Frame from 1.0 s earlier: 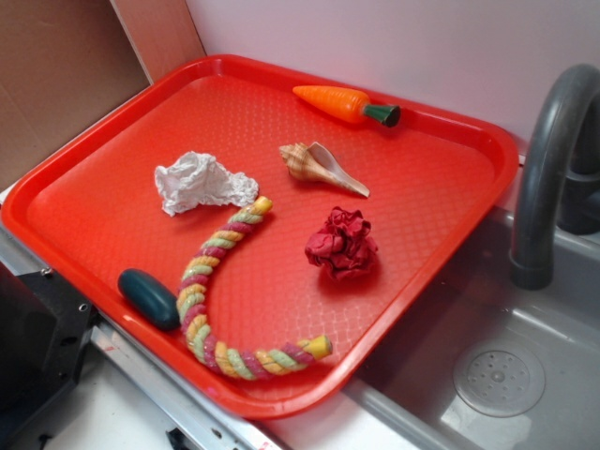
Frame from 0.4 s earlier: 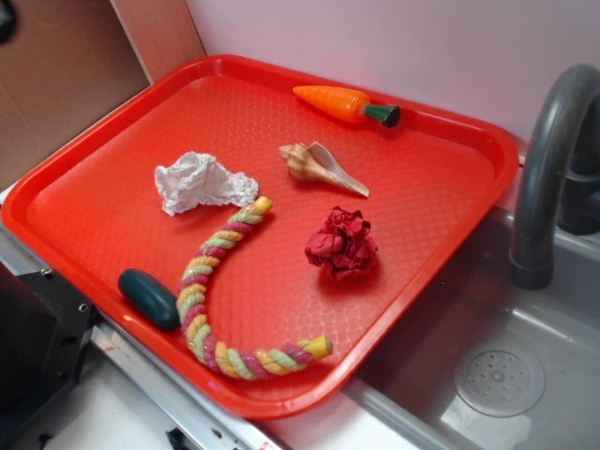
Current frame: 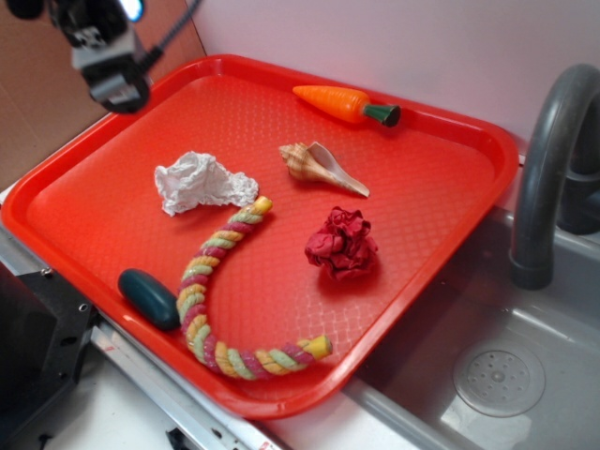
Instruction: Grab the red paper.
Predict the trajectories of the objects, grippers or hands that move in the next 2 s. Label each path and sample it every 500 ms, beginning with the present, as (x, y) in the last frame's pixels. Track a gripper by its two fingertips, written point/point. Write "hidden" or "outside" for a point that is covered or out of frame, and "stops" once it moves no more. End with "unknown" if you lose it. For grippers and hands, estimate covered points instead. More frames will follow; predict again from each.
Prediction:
robot's right gripper: (135, 16)/(142, 81) (307, 128)/(275, 202) (364, 196)/(324, 260) (370, 238)/(322, 287) (372, 237)/(341, 281)

